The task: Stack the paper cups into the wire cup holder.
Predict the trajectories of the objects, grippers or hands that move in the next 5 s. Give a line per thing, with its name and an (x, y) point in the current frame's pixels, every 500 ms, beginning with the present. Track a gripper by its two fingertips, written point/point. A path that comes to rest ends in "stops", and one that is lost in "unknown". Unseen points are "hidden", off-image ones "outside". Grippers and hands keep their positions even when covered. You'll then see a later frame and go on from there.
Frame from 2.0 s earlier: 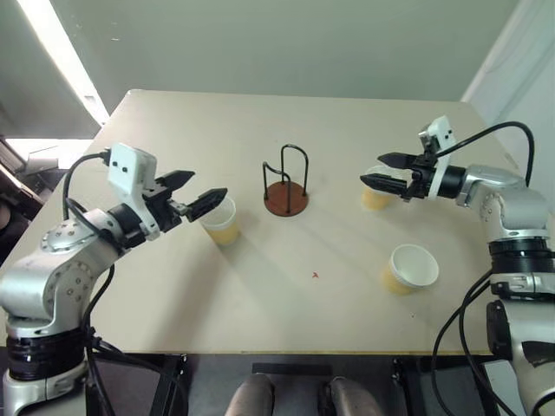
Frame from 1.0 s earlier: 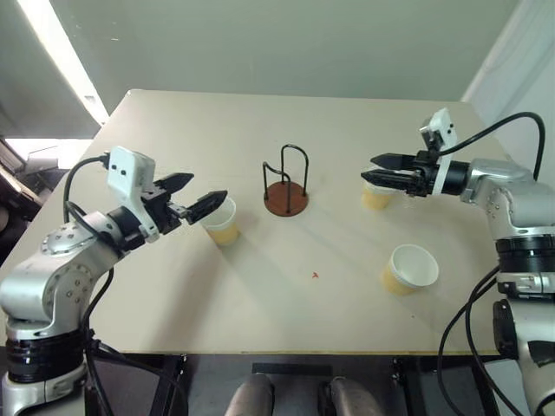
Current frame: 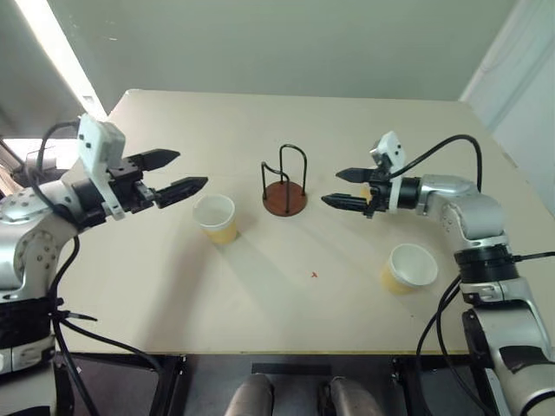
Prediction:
wire cup holder with wooden base: (286, 183) (286, 183) (286, 183) (286, 183) (286, 183) (285, 183) (284, 184) (323, 184) (332, 228) (332, 245) (332, 262)
left gripper: (179, 153)/(208, 179) (186, 165)/(215, 187) (217, 160)/(242, 182) (237, 160)/(259, 181) (254, 159)/(274, 181) (258, 164)/(270, 177) (260, 170)/(262, 173) (298, 162)/(299, 166) (314, 197)/(315, 202) (311, 205)/(312, 225) (308, 213)/(310, 248)
right gripper: (336, 174)/(321, 198) (332, 177)/(317, 201) (344, 170)/(331, 196) (349, 167)/(336, 194) (352, 166)/(340, 192) (354, 166)/(342, 192) (356, 166)/(343, 192) (385, 174)/(373, 201) (428, 184)/(414, 215) (420, 182)/(406, 213) (412, 179)/(399, 211)

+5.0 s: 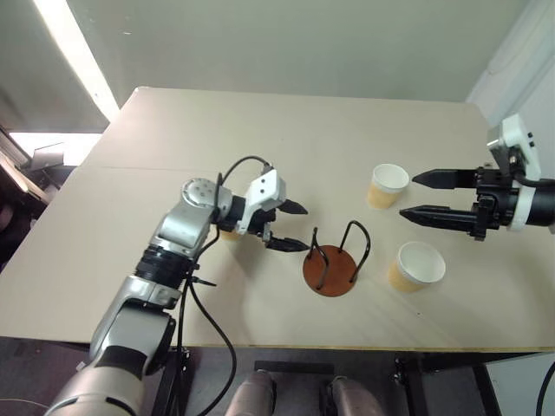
yellow paper cup: (382, 186) (382, 186) (382, 186) (382, 186) (386, 179) (392, 161) (355, 190) (352, 220) (327, 255) stops
left gripper: (308, 213)/(310, 248) (286, 186)/(294, 220) (261, 162)/(277, 195) (249, 152)/(269, 184) (250, 171)/(261, 207) (244, 179)/(248, 216) (245, 173)/(247, 210) (245, 173)/(248, 209) (245, 173)/(249, 209) (241, 165)/(254, 204) (225, 216)/(228, 258)
right gripper: (412, 179)/(399, 211) (398, 176)/(387, 210) (385, 174)/(377, 208) (382, 172)/(376, 202) (387, 181)/(382, 190) (400, 164)/(392, 176) (364, 197)/(358, 210) (361, 227)/(356, 239) (349, 223)/(356, 249) (349, 165)/(349, 205) (349, 148)/(349, 184)

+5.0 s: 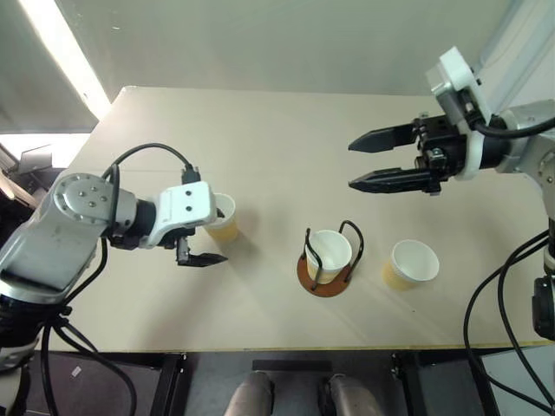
yellow paper cup: (220, 219) (220, 219) (231, 214) (304, 174) (337, 199) (341, 226) (338, 241) (336, 251) stops
yellow paper cup: (412, 268) (412, 268) (412, 268) (412, 268) (412, 268) (412, 268) (412, 268) (412, 268) (412, 268) (419, 244) (391, 185)
left gripper: (225, 216)/(228, 258) (220, 218)/(226, 256) (245, 214)/(247, 224) (309, 174)/(313, 185) (341, 197)/(344, 209) (346, 225)/(348, 236) (341, 205)/(340, 225) (336, 153)/(331, 188) (261, 184)/(261, 217) (236, 240)/(231, 276) (232, 211)/(227, 244)
right gripper: (349, 148)/(349, 184) (348, 149)/(348, 185) (353, 153)/(352, 188) (379, 185)/(384, 226) (396, 188)/(401, 228) (403, 189)/(405, 229) (407, 210)/(409, 251) (413, 248)/(415, 287) (407, 259)/(410, 289) (424, 250)/(415, 263) (405, 193)/(391, 214)

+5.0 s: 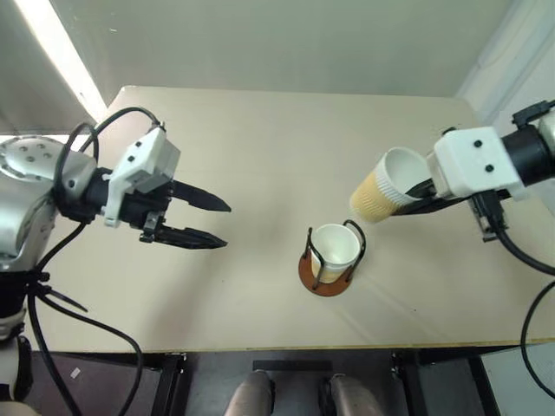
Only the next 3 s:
yellow paper cup: (391, 185) (359, 212) (345, 230) (334, 247) stops
left gripper: (232, 211)/(227, 244) (242, 209)/(237, 241) (246, 207)/(243, 239) (248, 206)/(246, 238) (236, 165)/(249, 186) (194, 152)/(216, 166) (179, 147)/(205, 159)
right gripper: (405, 193)/(391, 214) (374, 220)/(364, 239) (354, 221)/(358, 252) (333, 210)/(357, 261) (363, 149)/(351, 177) (385, 160)/(366, 175) (390, 165)/(369, 177)

